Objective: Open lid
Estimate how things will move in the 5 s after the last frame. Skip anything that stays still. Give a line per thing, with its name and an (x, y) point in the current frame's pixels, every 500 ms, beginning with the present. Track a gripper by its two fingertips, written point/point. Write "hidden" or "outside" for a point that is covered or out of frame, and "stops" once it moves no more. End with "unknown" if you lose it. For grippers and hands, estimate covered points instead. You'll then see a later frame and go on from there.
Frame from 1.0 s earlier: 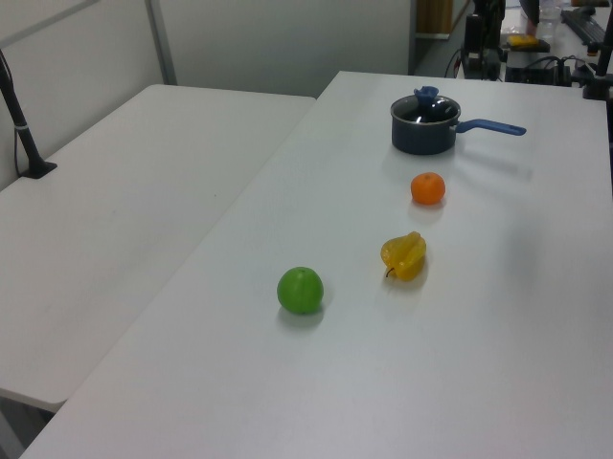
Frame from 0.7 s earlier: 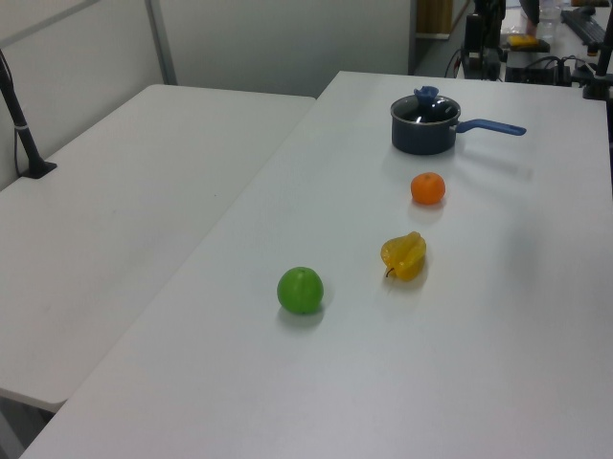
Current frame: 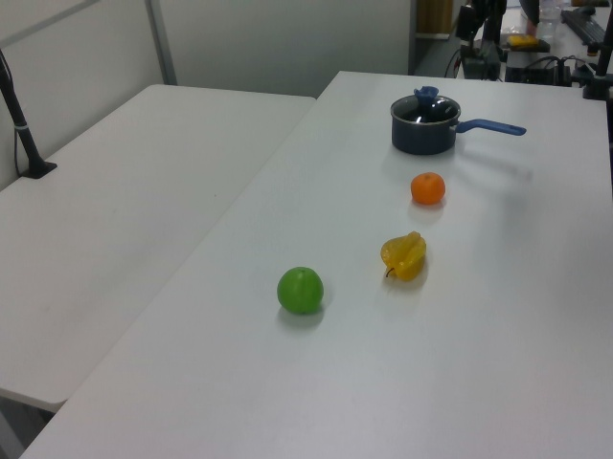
glass lid with blue knob: (425, 107) (425, 107) (425, 107) (425, 107) (427, 106) (428, 98) (415, 91) (387, 146) (362, 198) (348, 219) (347, 223)
gripper: (487, 40)/(465, 56) (463, 48)/(439, 62) (442, 73)/(419, 86) (441, 85)/(417, 97) (436, 93)/(418, 101) (437, 84)/(419, 92) (427, 75)/(409, 82) (391, 119)/(374, 128) (367, 178)/(352, 190) (352, 199)/(339, 212) (352, 197)/(337, 214)

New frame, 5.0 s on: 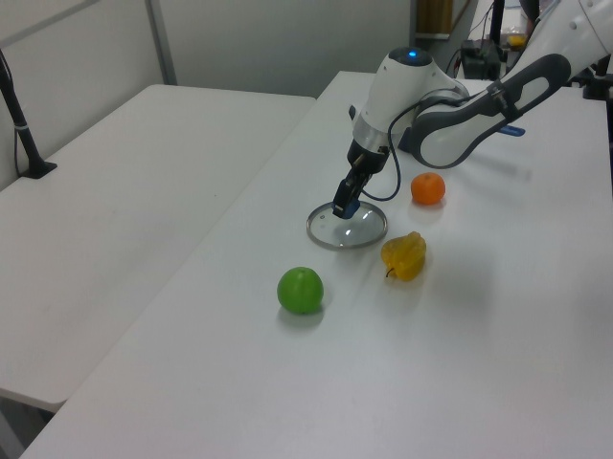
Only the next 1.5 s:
gripper: (352, 197)/(337, 214) (352, 188)/(333, 207) (401, 122)/(383, 143) (476, 62)/(465, 82)

